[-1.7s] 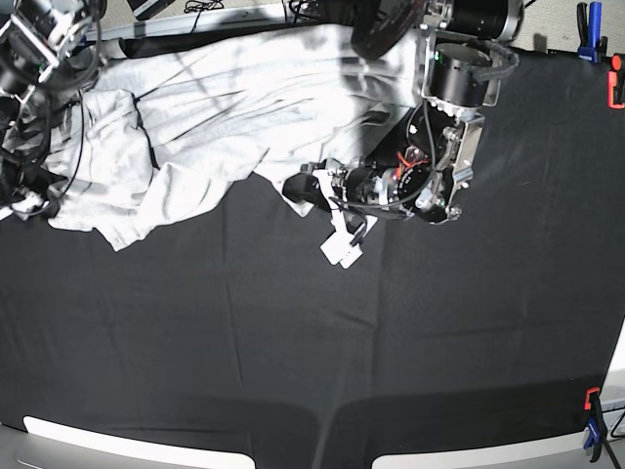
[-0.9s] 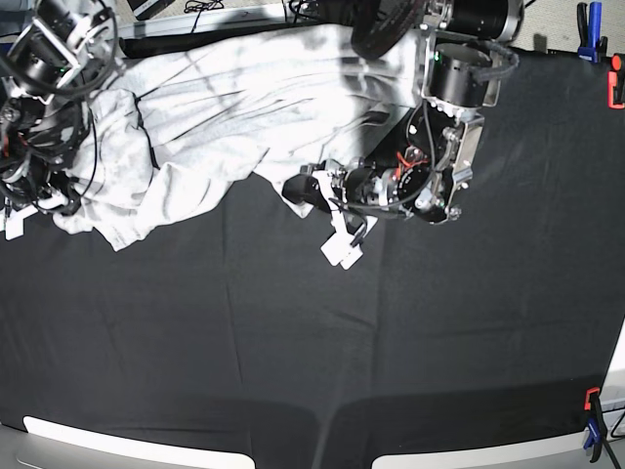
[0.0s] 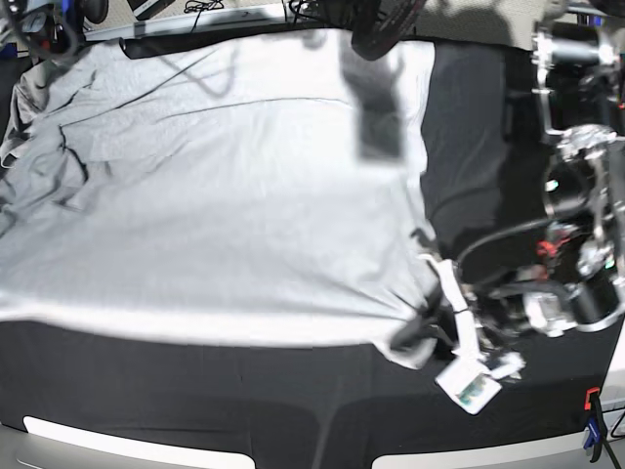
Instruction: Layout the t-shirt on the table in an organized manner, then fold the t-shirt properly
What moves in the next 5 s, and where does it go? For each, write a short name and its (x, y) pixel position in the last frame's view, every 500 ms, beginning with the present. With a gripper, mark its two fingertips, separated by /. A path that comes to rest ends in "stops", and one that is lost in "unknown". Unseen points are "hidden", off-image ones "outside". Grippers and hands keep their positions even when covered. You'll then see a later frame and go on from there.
light grey t-shirt: (220, 190) (226, 190) (233, 191) (239, 191) (260, 225) (274, 247) (278, 261) (279, 270) (279, 270) (281, 269) (283, 255)
robot's left gripper: (392, 341)/(391, 340) (444, 389)/(443, 388) (465, 414)/(464, 414) (451, 360)/(451, 360) (475, 404)/(474, 403) (486, 409)/(486, 409) (493, 417)/(492, 417) (475, 427)/(474, 426) (485, 436)/(484, 436) stops
robot's right gripper: outside outside outside (14, 323)/(13, 323) (78, 389)/(78, 389) (84, 423)/(83, 422) (91, 445)/(90, 445) (84, 448)/(83, 448) (89, 459)/(88, 459) (89, 459)/(88, 459) (97, 460)/(69, 460)

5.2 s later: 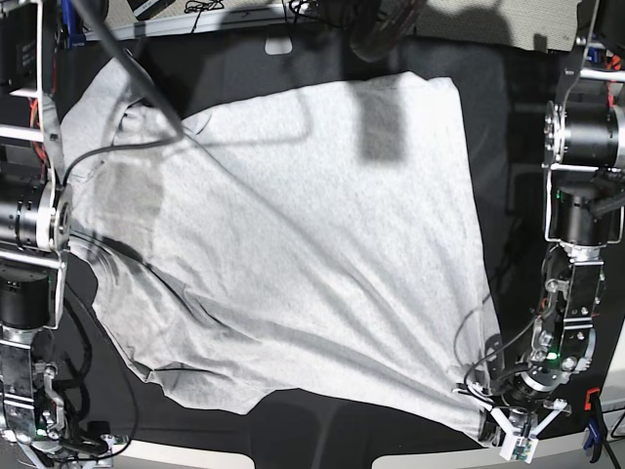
light grey t-shirt: (284, 247) (280, 242) (278, 239) (278, 239) (278, 239) (275, 238) (270, 237) stops
robot's left gripper: (487, 436)/(486, 436) (508, 447)/(490, 444) (441, 427)/(423, 423) (349, 338)/(330, 333) (353, 329)/(335, 324) (353, 329)/(335, 324) (345, 325)/(327, 317) (358, 294)/(341, 277) (357, 241)/(340, 225) stops
robot's right gripper: (98, 455)/(70, 454) (110, 445)/(82, 445) (83, 386)/(61, 383) (80, 260)/(60, 256) (68, 235)/(49, 230) (49, 227)/(47, 226) (27, 234)/(16, 228) (14, 254)/(2, 246) (53, 235)/(40, 234) (134, 148)/(110, 162) (141, 58)/(118, 78)

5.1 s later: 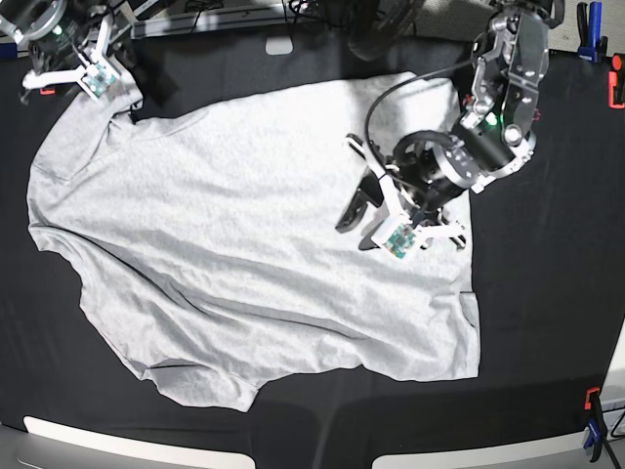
robot's left gripper: (361, 243)/(343, 228) (361, 243)/(343, 228) (361, 242)/(344, 228) (361, 242)/(344, 228) (361, 242)/(344, 228) (361, 242)/(344, 228) (361, 242)/(344, 227) (353, 232)/(335, 217) (405, 135)/(391, 119) (427, 100)/(408, 74) (443, 101)/(423, 77)
robot's right gripper: (130, 62)/(108, 84) (153, 52)/(129, 68) (126, 37)/(105, 50) (168, 35)/(149, 50) (170, 48)/(149, 64) (139, 65)/(117, 80) (125, 77)/(104, 91) (101, 80)/(100, 81) (105, 75)/(104, 75) stops

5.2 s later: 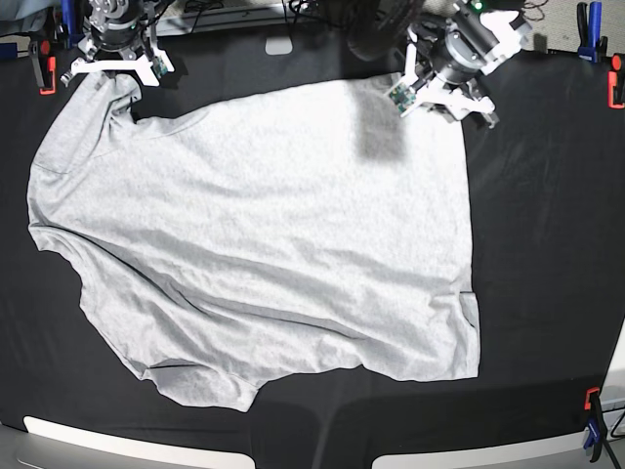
light grey t-shirt: (266, 235) (264, 233) (263, 226) (264, 211) (269, 196) (270, 194) (268, 204) (270, 224) (273, 247) stops
robot's left gripper: (432, 107)/(412, 83) (436, 83)/(430, 76) (475, 98)/(474, 97) (479, 75)/(478, 75) (494, 51)/(493, 51) (494, 65)/(493, 64) (484, 112)/(483, 112) (472, 162)/(471, 161) (512, 187)/(511, 186) (494, 196)/(493, 196) (485, 199)/(484, 198)
robot's right gripper: (106, 73)/(105, 73) (100, 79)/(99, 80) (71, 61)/(71, 62) (71, 32)/(71, 33) (54, 19)/(53, 20) (62, 35)/(62, 36) (99, 84)/(98, 84) (102, 176)/(101, 176) (85, 194)/(84, 194) (83, 225)/(82, 226) (93, 253)/(92, 253)

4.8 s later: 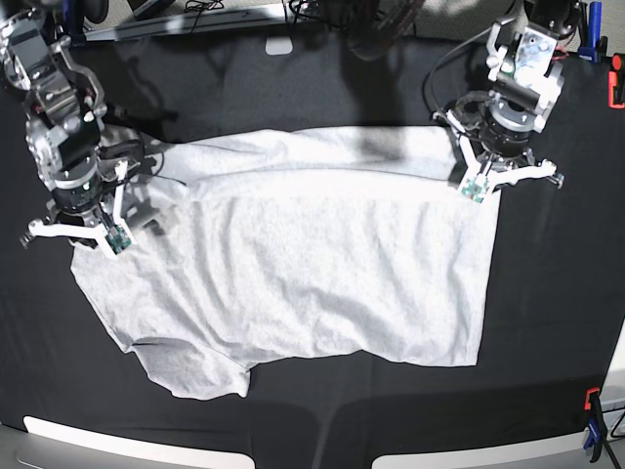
robot's left gripper: (484, 194)/(483, 193) (482, 198)/(481, 197) (481, 197)/(480, 196) (481, 197)/(480, 196) (482, 195)/(481, 195) (489, 199)/(488, 199) (487, 198)/(486, 197) (492, 223)/(473, 211) (508, 225)/(488, 215) (457, 176)/(436, 168) (466, 207)/(446, 201)
robot's right gripper: (91, 248)/(90, 248) (101, 265)/(100, 266) (100, 285)/(100, 285) (102, 303)/(102, 304) (98, 284)/(97, 285) (136, 287)/(135, 288) (130, 313)/(104, 324) (128, 310)/(102, 320) (125, 303)/(99, 314) (127, 301)/(101, 311) (129, 300)/(103, 310)

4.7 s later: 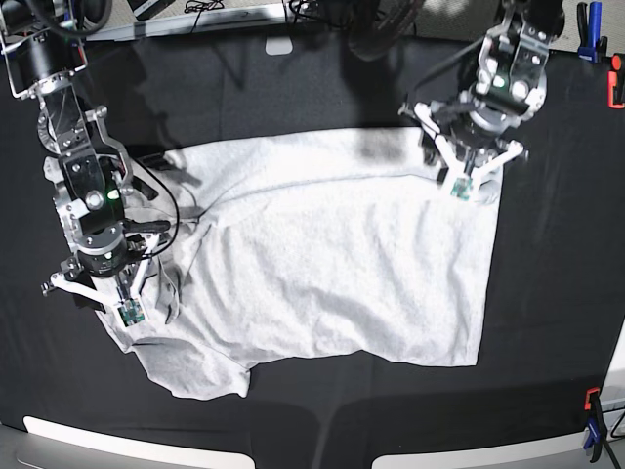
robot's left gripper: (454, 174)/(433, 166) (470, 222)/(451, 216) (473, 223)/(454, 217) (484, 241)/(464, 232) (443, 154)/(426, 138) (475, 158)/(458, 140) (484, 161)/(467, 137) (478, 149)/(478, 148) (485, 149)/(485, 148) stops
robot's right gripper: (129, 300)/(103, 310) (129, 300)/(102, 310) (144, 267)/(119, 278) (143, 262)/(118, 274) (137, 233)/(114, 247) (138, 231)/(115, 245) (138, 231)/(115, 246) (146, 212)/(125, 229) (109, 151)/(94, 172) (96, 148)/(82, 170) (91, 163)/(76, 183)

